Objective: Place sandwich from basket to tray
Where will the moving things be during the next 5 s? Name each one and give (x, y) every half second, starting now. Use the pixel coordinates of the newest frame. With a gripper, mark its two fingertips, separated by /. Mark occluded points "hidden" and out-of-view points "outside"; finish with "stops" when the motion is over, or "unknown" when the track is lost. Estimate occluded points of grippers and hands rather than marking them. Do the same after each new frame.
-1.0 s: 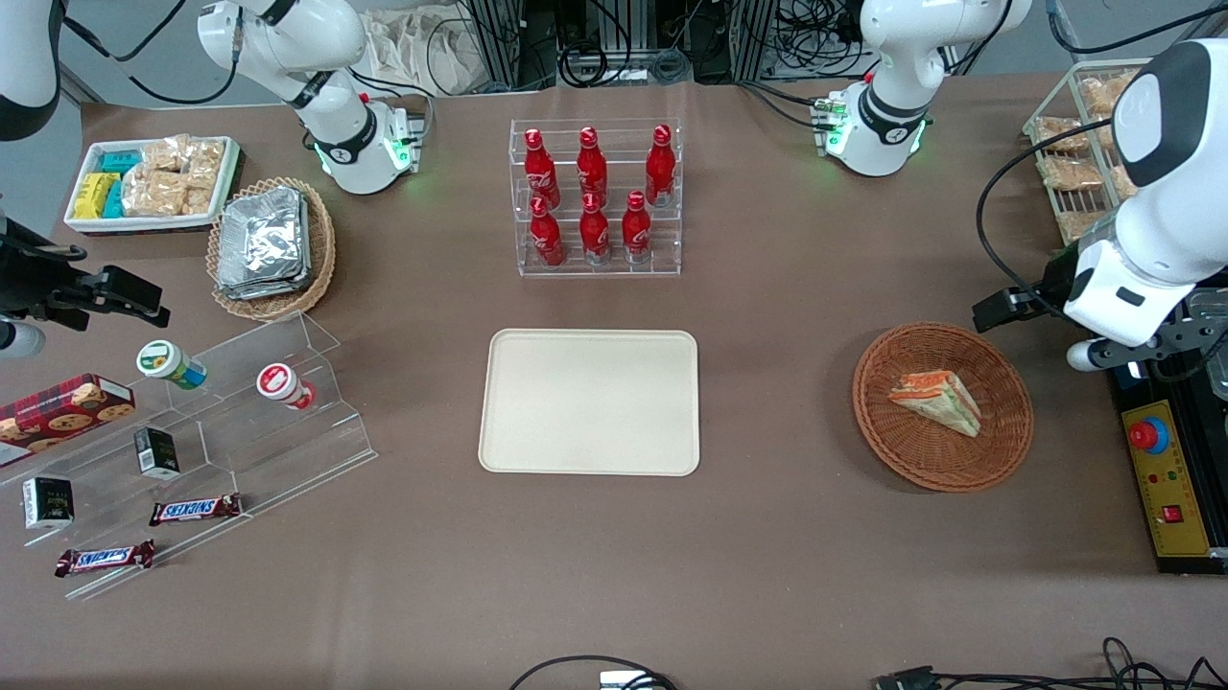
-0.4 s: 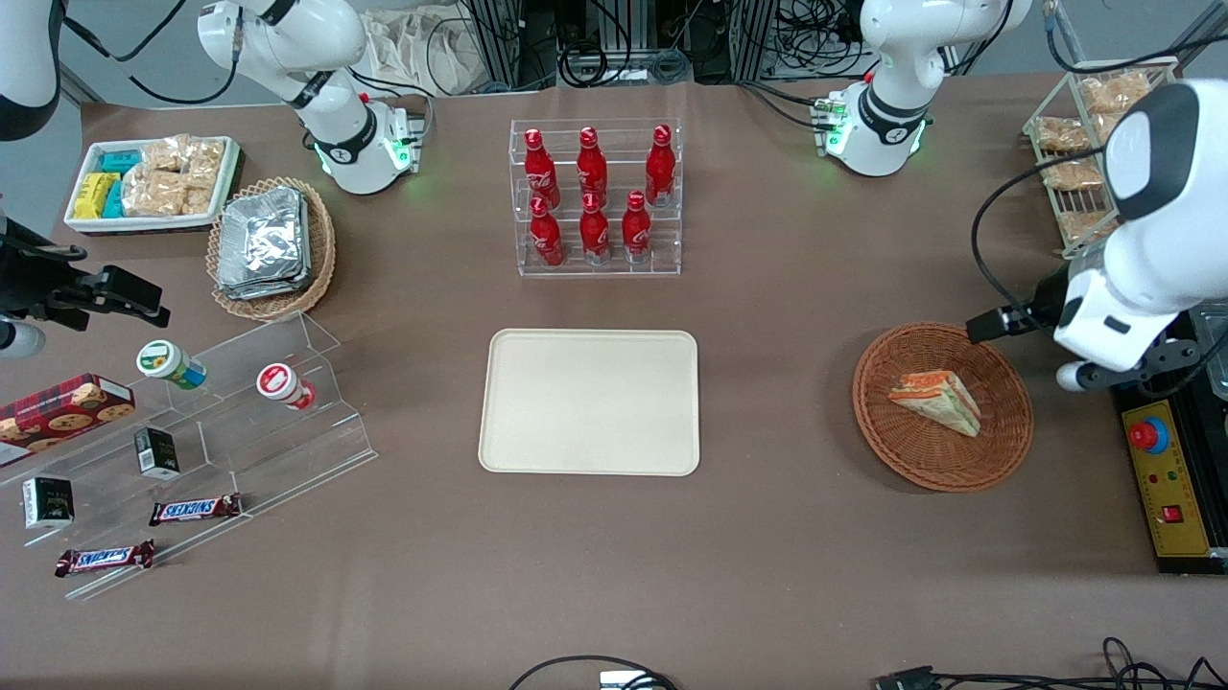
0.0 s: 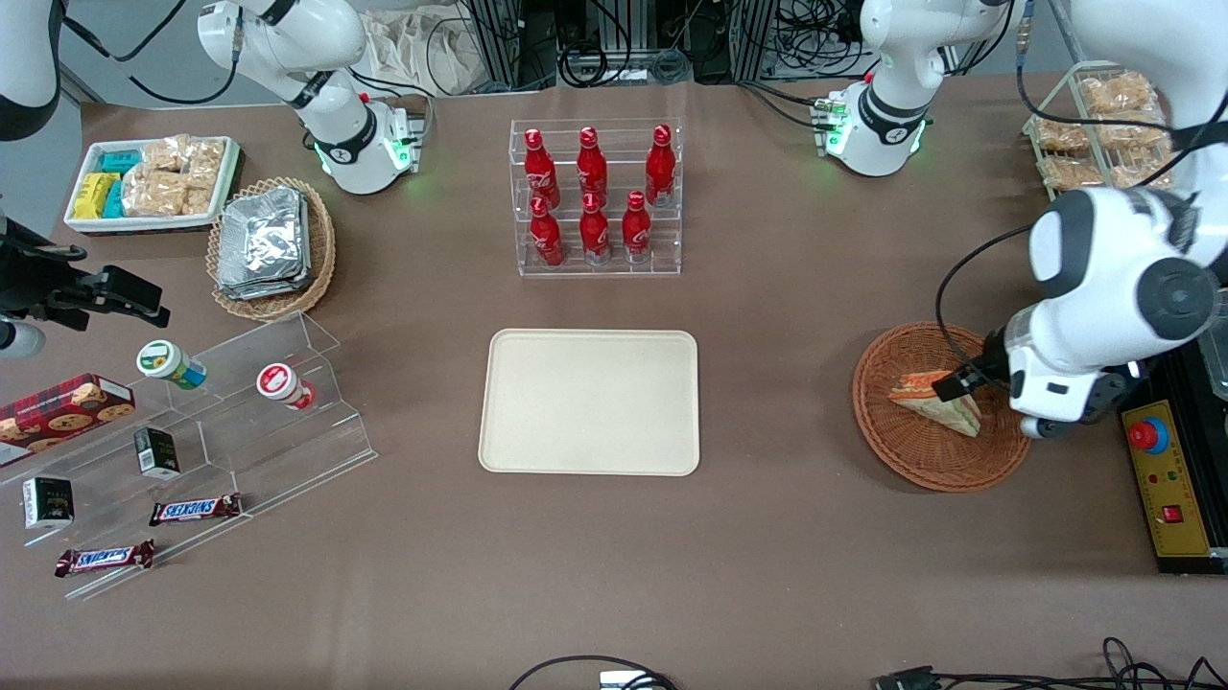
wrapped triangular sandwich: (938, 401) (938, 401) (938, 401) (941, 398) (943, 395) (948, 417) (864, 405) (768, 396) hidden hidden hidden
gripper: (941, 387)/(988, 356) (926, 395)/(963, 359) (930, 399)/(963, 363) (928, 406)/(958, 368) (938, 401)/(957, 378) (961, 415)/(970, 409) (875, 396)/(885, 394) (770, 387)/(779, 386) (699, 392)/(708, 392) (672, 400)/(681, 401) (651, 393)/(677, 396)

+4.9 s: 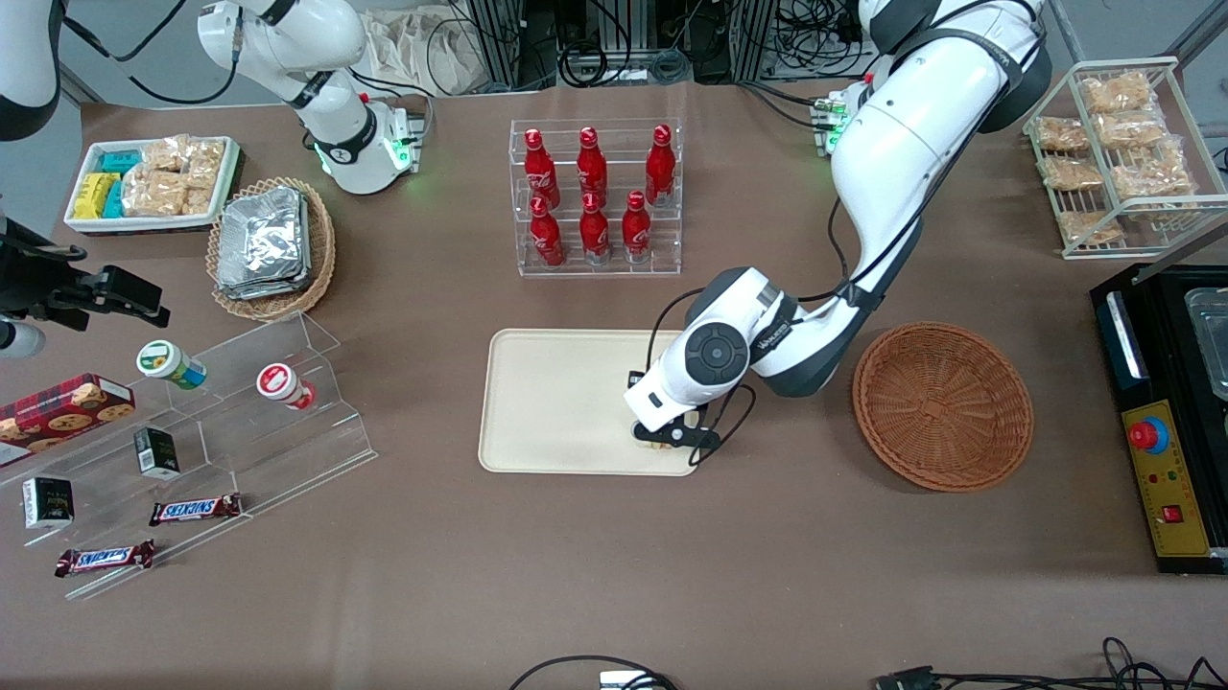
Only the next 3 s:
gripper: (653, 393)/(673, 395) (658, 375)/(712, 381) (717, 332)/(775, 339) (840, 302)/(905, 308) (964, 281)/(1037, 277) (974, 281)/(1047, 276) (992, 279)/(1065, 274)

